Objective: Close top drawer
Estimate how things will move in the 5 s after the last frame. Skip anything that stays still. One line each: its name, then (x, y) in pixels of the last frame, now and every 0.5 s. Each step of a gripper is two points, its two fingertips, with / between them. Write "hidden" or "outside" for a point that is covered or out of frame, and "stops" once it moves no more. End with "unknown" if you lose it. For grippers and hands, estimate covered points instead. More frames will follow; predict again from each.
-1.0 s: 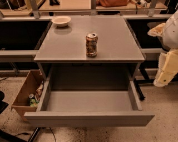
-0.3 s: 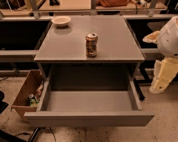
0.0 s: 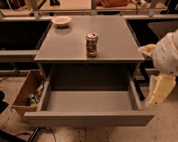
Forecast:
gray top drawer: (90, 98) (90, 98) (90, 98) (90, 98) (90, 98) (90, 98) (90, 98) (90, 94) (90, 90) (89, 86) (89, 83)
robot gripper with yellow fingers: (139, 50)/(148, 104) (131, 90)/(134, 120) (127, 128)/(125, 134) (123, 141)/(123, 141) (119, 141)/(119, 141) (117, 137)/(117, 140) (117, 131)/(117, 134) (118, 126)/(118, 129) (119, 120)/(119, 123) (120, 114)/(120, 117) (121, 106)/(121, 109)

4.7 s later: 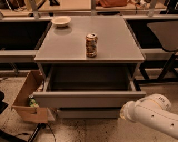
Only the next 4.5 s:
gray top drawer: (89, 85) (89, 82) (89, 79) (89, 77) (89, 76) (89, 76) (89, 73) stops
robot gripper with yellow fingers: (120, 112)/(120, 115) (121, 102)/(121, 106) (122, 94)/(122, 97) (122, 89)/(122, 92) (122, 89)/(122, 92) (122, 86)/(122, 96) (125, 76)/(123, 107) (124, 77)/(122, 104) (127, 83)/(126, 98) (136, 88)/(136, 92)

